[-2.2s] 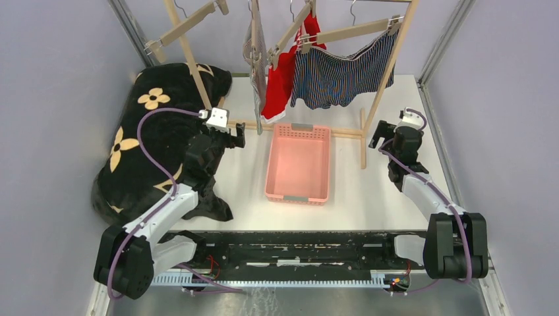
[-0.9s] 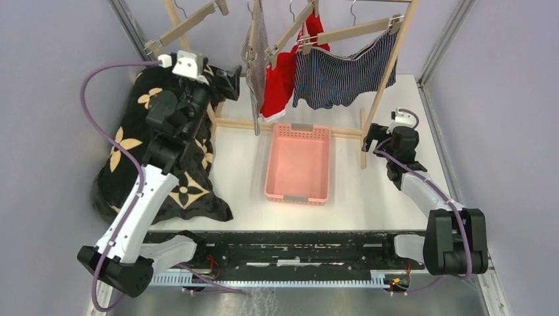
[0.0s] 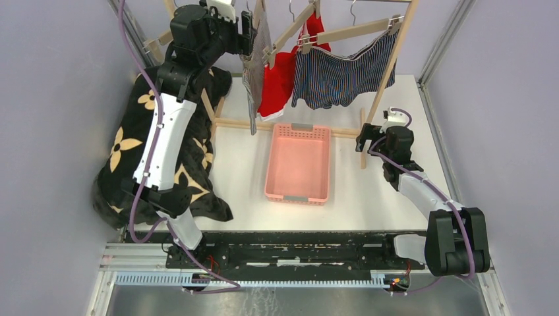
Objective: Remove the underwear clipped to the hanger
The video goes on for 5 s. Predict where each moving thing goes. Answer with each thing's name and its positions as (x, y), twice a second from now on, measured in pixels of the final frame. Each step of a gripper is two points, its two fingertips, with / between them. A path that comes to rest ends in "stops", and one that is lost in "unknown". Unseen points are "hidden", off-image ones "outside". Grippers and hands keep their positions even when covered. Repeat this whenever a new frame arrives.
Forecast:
grey striped underwear: (255, 66) (255, 62) (256, 59) (255, 53) (247, 65) (238, 107) (239, 160) (248, 183) (254, 187) (264, 184) (270, 184)
wooden clip hanger: (252, 28) (254, 25) (254, 22) (248, 16) (239, 28) (235, 69) (243, 124) (252, 152) (257, 164) (259, 160) (262, 157)
robot's left gripper: (232, 23)/(256, 31) (241, 33)/(256, 38) (249, 37)/(251, 38) (243, 33)/(245, 33) (231, 43)/(233, 44) (222, 99)/(224, 99) (236, 148)/(237, 148) (240, 170)/(242, 171) (244, 180)/(245, 181) (242, 169)/(243, 170) (246, 170)/(247, 172)
robot's right gripper: (358, 138)/(381, 140) (356, 138)/(379, 140) (356, 138)/(379, 139) (355, 138)/(378, 139) (354, 138)/(377, 139) (351, 139)/(374, 139) (340, 127)/(361, 125) (315, 114)/(329, 107) (299, 129)/(303, 113) (293, 142)/(291, 120) (289, 137)/(286, 117)

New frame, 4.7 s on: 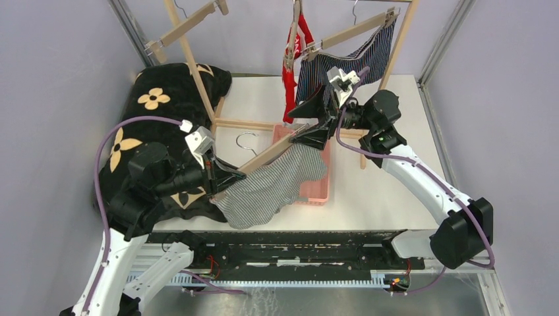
grey striped underwear: (268, 185) (271, 183) (253, 204) (257, 195) (265, 179) (274, 161) (280, 154) (286, 153) (289, 157) (291, 155) (293, 155)
wooden clip hanger: (261, 160) (263, 155) (265, 153) (278, 136) (282, 109) (292, 90) (299, 82) (306, 81) (308, 82) (311, 84) (313, 83)
robot's left gripper: (245, 172)/(246, 173) (247, 168)/(248, 170) (249, 167)/(250, 169) (259, 146)/(260, 148) (261, 127)/(262, 129) (275, 108)/(276, 109) (282, 99)/(283, 101) (288, 100)/(288, 102) (290, 102)/(290, 104) (294, 103)/(294, 104) (292, 100)/(295, 113)
robot's right gripper: (290, 138)/(288, 115) (288, 136)/(286, 120) (290, 132)/(290, 128) (294, 135)/(297, 107) (308, 125)/(323, 104) (303, 103)/(312, 88) (305, 90)/(306, 73) (306, 90)/(306, 74) (307, 79)/(307, 71) (305, 75)/(305, 74) (305, 76)/(305, 75)

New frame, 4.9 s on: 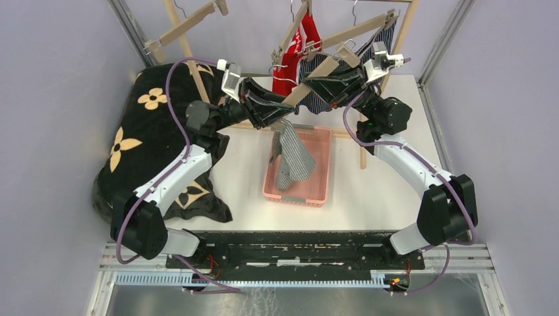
grey striped underwear: (293, 155) (295, 157) (297, 162) (298, 170) stops
wooden clip hanger: (312, 83) (316, 83) (318, 83) (314, 82) (313, 85) (310, 89) (308, 92) (295, 94) (248, 82) (231, 70) (233, 41)
robot's left gripper: (294, 100)/(295, 107) (286, 107)/(290, 122) (287, 112)/(289, 119) (288, 106)/(293, 119) (281, 98)/(291, 118) (286, 102)/(291, 118) (290, 112)/(290, 113) (280, 119)/(281, 120) (233, 107)/(234, 107) (227, 95)/(228, 95) (228, 54)/(229, 54)
robot's right gripper: (304, 75)/(305, 74) (312, 78)/(312, 77) (309, 77)/(310, 75) (307, 74)/(308, 72) (305, 79)/(305, 78) (303, 84)/(303, 83) (299, 85)/(299, 84) (300, 98)/(301, 82) (310, 120)/(321, 105) (316, 128)/(329, 116) (314, 128)/(326, 117)

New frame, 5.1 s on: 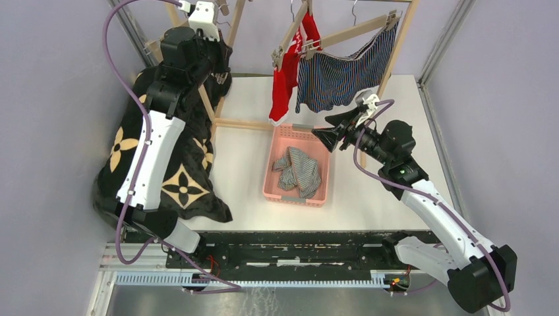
wooden clip hanger: (231, 33) (228, 22) (224, 18) (224, 20) (212, 30) (204, 29) (200, 28) (198, 28) (203, 28) (211, 27) (216, 26)
red underwear: (291, 66) (290, 67) (289, 68) (287, 68) (285, 67) (284, 67) (284, 65) (286, 62) (293, 58) (302, 54) (309, 51)
wooden clip hanger: (292, 31) (292, 31) (292, 31) (292, 30) (292, 30) (292, 29) (292, 28) (295, 26) (300, 24) (306, 22) (309, 22)
robot's left gripper: (229, 49)/(229, 49) (227, 34)/(228, 34) (223, 29)/(223, 29) (220, 36)/(230, 36) (197, 33)/(220, 35) (203, 15)/(225, 22) (256, 20)/(273, 27) (263, 16)/(279, 24) (271, 23)/(280, 28) (274, 26)/(283, 32) (283, 30)/(289, 35)
robot's right gripper: (313, 129)/(326, 117) (312, 130)/(324, 119) (311, 131)/(322, 120) (310, 131)/(321, 120) (307, 133)/(317, 122) (303, 136)/(313, 125) (305, 137)/(314, 125) stops

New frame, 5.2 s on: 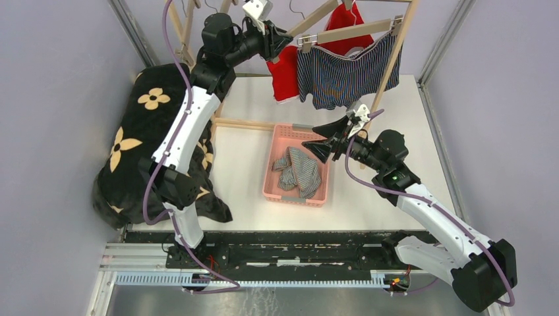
red underwear: (313, 51) (314, 50) (312, 47) (301, 44) (284, 46) (269, 62) (254, 107) (255, 142) (272, 166) (282, 161) (275, 169)
wooden clip hanger: (310, 22) (311, 22) (307, 23) (291, 22) (269, 24) (258, 41) (253, 81) (254, 115) (265, 141) (274, 137) (278, 131)
robot's left gripper: (288, 34)/(293, 38) (294, 38)/(295, 39) (295, 35)/(295, 36) (280, 33)/(281, 34) (261, 34)/(262, 34) (247, 49)/(248, 50) (234, 107)/(235, 107) (237, 137)/(238, 137) (247, 156)/(247, 157) (253, 147)/(253, 148) (254, 145)/(255, 146)
robot's right gripper: (303, 142)/(312, 129) (303, 143)/(312, 129) (303, 144)/(312, 130) (303, 144)/(312, 131) (301, 145)/(310, 132) (301, 145)/(310, 132) (299, 134)/(309, 121) (297, 112)/(307, 98) (311, 105)/(311, 85) (312, 111)/(309, 92) (309, 103)/(309, 103)

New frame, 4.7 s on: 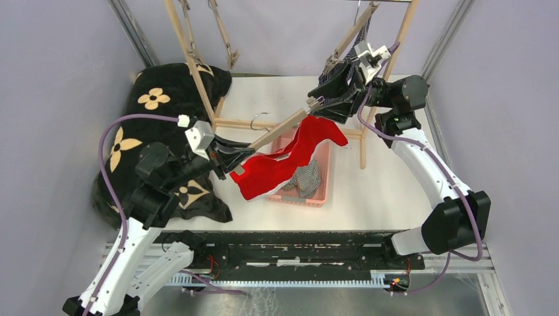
red underwear: (284, 159) (268, 176) (263, 180) (274, 169) (282, 167) (284, 167) (286, 167) (292, 170) (296, 172) stops
wooden clip hanger: (276, 134) (279, 128) (286, 114) (298, 96) (307, 93) (309, 93) (310, 95) (313, 94) stops
robot's left gripper: (254, 146)/(254, 147) (256, 144)/(257, 145) (258, 132)/(258, 133) (271, 116)/(271, 117) (284, 111)/(284, 112) (286, 112)/(286, 113) (284, 105)/(291, 126) (285, 117)/(287, 122) (289, 116)/(290, 119) (287, 105)/(290, 113) (296, 111)/(297, 115)
robot's right gripper: (311, 111)/(308, 94) (309, 110)/(307, 97) (310, 115)/(312, 94) (312, 99)/(316, 81) (306, 98)/(306, 80) (305, 89)/(305, 88) (303, 91)/(303, 90) (306, 90)/(307, 89) stops

